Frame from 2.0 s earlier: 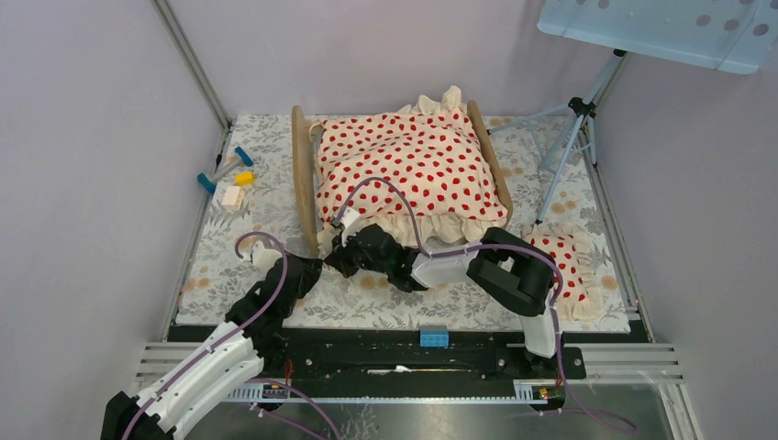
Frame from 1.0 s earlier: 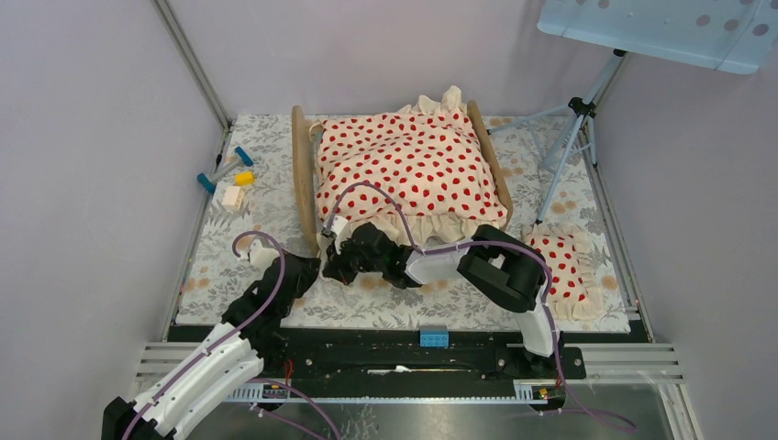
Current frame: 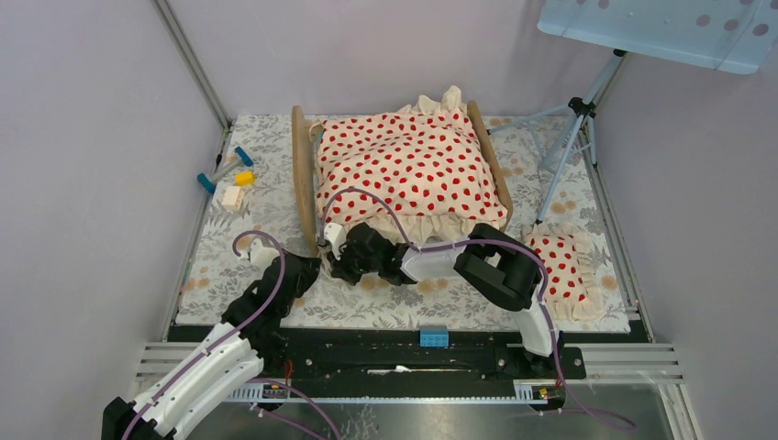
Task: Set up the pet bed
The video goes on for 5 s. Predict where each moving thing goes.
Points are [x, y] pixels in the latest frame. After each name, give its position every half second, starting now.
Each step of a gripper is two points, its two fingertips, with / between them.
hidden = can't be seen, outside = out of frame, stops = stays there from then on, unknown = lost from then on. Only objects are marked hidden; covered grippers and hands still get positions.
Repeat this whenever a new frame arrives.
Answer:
robot's left gripper: [317, 260]/[317, 260] [318, 261]/[318, 260] [321, 260]/[321, 260] [322, 261]/[322, 261] [322, 266]/[325, 263] [315, 271]/[326, 259] [313, 270]/[324, 257] [313, 270]/[323, 256] [313, 269]/[323, 255] [309, 273]/[317, 262] [296, 271]/[305, 260]
robot's right gripper: [333, 273]/[333, 273] [335, 272]/[335, 272] [335, 271]/[335, 271] [328, 271]/[328, 271] [327, 273]/[327, 273] [324, 271]/[324, 271] [321, 269]/[321, 269] [317, 267]/[317, 267] [316, 268]/[316, 268] [314, 267]/[314, 267] [311, 263]/[311, 263]

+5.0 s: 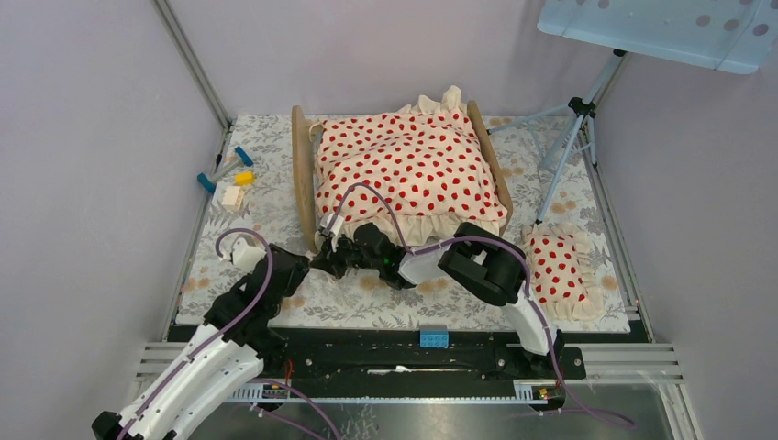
robot's left gripper: [296, 269]/[304, 258] [291, 257]/[300, 246] [297, 255]/[306, 246] [302, 259]/[311, 251] [312, 253]/[313, 252] [313, 253]/[314, 252] [313, 256]/[313, 256] stops
robot's right gripper: [311, 263]/[311, 263] [311, 263]/[311, 263] [313, 263]/[313, 263] [313, 262]/[313, 262] [314, 263]/[314, 263] [324, 269]/[324, 269] [326, 270]/[327, 269] [327, 271]/[332, 262] [335, 272]/[341, 260] [337, 265]/[344, 254] [333, 265]/[337, 256]

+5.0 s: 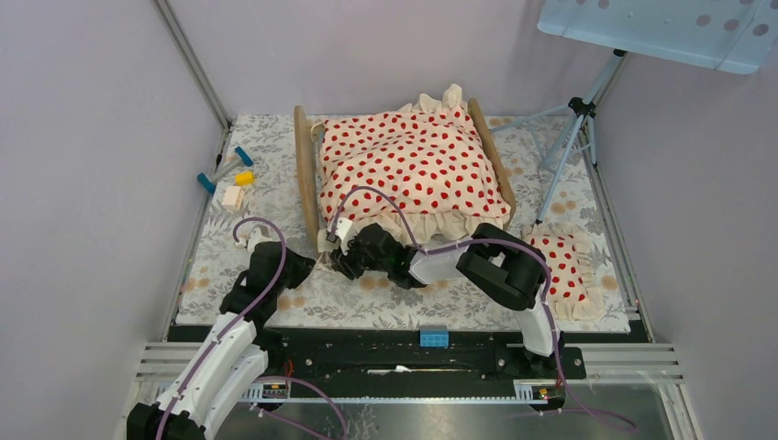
robot's right gripper: [333, 266]/[337, 257] [337, 273]/[341, 265] [341, 269]/[341, 269] [343, 274]/[347, 267] [333, 278]/[338, 266] [326, 279]/[330, 268] [328, 270]/[328, 270] [333, 266]/[333, 266] [331, 262]/[331, 262] [326, 259]/[326, 259] [325, 265]/[325, 265]

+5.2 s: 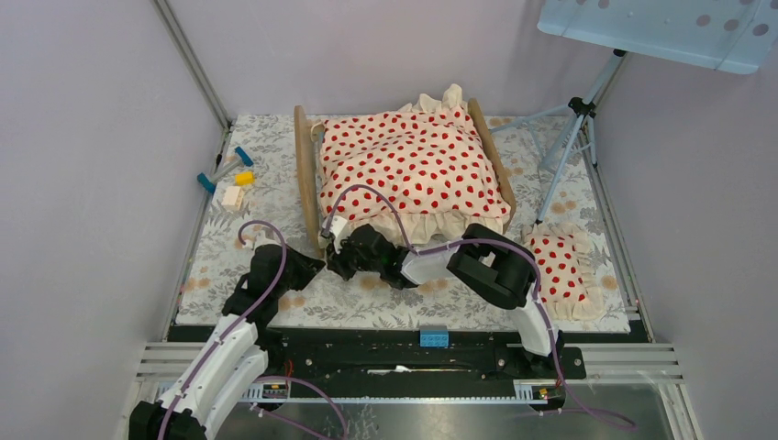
robot's left gripper: [322, 264]/[323, 263] [319, 271]/[325, 265] [314, 278]/[324, 266] [314, 270]/[319, 262] [302, 275]/[311, 261] [306, 279]/[317, 263] [313, 280]/[320, 268] [318, 271]/[319, 270] stops
robot's right gripper: [325, 265]/[325, 265] [326, 268]/[326, 268] [326, 269]/[326, 269] [322, 279]/[322, 279] [322, 279]/[322, 279] [322, 279]/[322, 279] [323, 277]/[323, 277] [323, 275]/[323, 275] [334, 277]/[338, 266] [345, 280]/[349, 268] [345, 273]/[345, 272]

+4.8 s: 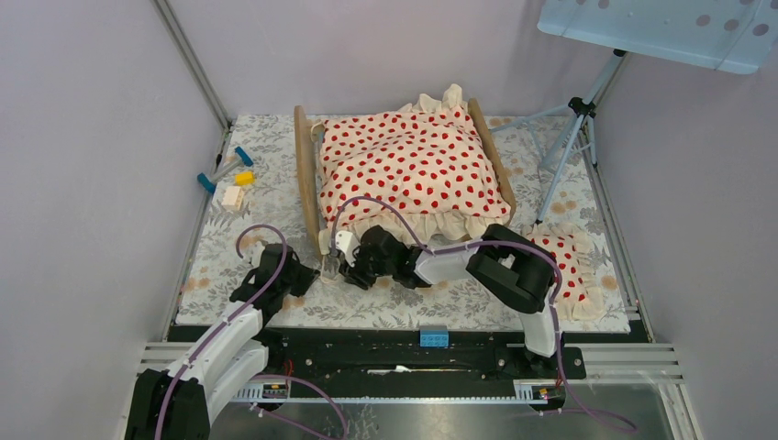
robot's left gripper: [317, 272]/[317, 272] [314, 274]/[315, 274] [304, 261]/[305, 260] [290, 242]/[291, 242] [300, 210]/[300, 210] [309, 201]/[309, 201] [307, 197]/[308, 197] [300, 215]/[303, 214] [292, 255]/[308, 244] stops
robot's right gripper: [346, 280]/[349, 269] [355, 277]/[355, 277] [378, 269]/[378, 269] [389, 259]/[389, 259] [384, 254]/[384, 254] [384, 253]/[384, 253] [389, 252]/[389, 252] [380, 268]/[394, 260] [397, 249]/[420, 238] [403, 247]/[421, 239] [335, 215]/[348, 213]

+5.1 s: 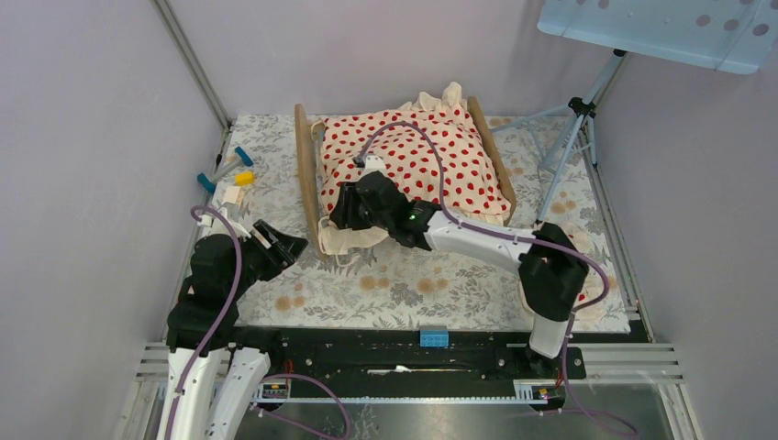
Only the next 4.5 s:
small red-dotted ruffled pillow: [562, 272] [562, 272] [562, 272] [561, 272] [560, 272] [553, 259] [532, 188] [431, 210] [428, 213] [401, 210]
robot's left gripper: [289, 251]/[306, 240] [289, 251]/[305, 240] [289, 252]/[305, 241] [290, 251]/[307, 239] [300, 249]/[318, 239] [304, 249]/[321, 238] [306, 201]/[326, 192] [409, 203]/[439, 210] [406, 192]/[428, 192] [403, 204]/[404, 204]
robot's right gripper: [332, 215]/[345, 214] [330, 217]/[337, 217] [336, 230]/[336, 230] [413, 238]/[433, 236] [538, 236]/[569, 255] [551, 252]/[551, 252] [545, 187]/[545, 187] [428, 206]/[428, 206] [427, 205]/[427, 205] [465, 218]/[484, 213]

